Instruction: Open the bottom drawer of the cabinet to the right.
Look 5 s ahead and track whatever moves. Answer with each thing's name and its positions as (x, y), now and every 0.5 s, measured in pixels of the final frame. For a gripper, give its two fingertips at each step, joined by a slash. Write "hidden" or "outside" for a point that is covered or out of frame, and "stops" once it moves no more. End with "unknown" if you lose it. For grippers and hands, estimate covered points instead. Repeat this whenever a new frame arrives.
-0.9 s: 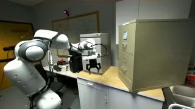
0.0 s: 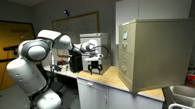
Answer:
gripper: (100, 74)/(92, 74) (109, 76)/(102, 73) (117, 73)/(112, 69) (123, 71)/(119, 66) (122, 74)/(120, 69) (121, 76)/(121, 70) (121, 74)/(121, 69) (125, 68)/(124, 63) (125, 70)/(124, 65) (125, 75)/(124, 69) (125, 74)/(124, 70)

